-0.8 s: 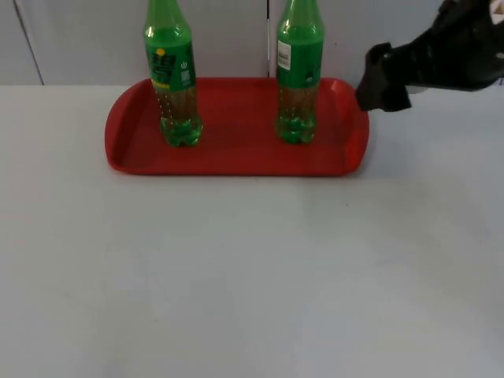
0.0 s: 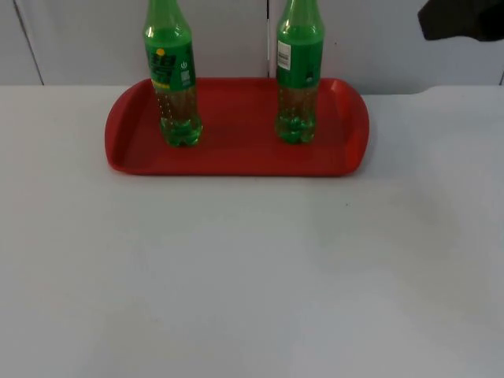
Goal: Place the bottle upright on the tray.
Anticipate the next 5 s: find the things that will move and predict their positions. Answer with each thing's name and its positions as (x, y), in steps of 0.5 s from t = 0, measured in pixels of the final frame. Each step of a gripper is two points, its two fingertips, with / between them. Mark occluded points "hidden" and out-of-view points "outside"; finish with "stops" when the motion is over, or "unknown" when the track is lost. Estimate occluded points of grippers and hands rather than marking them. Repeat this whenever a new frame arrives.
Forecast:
robot's right gripper: (452, 15)/outside (448, 8)/outside outside outside stops

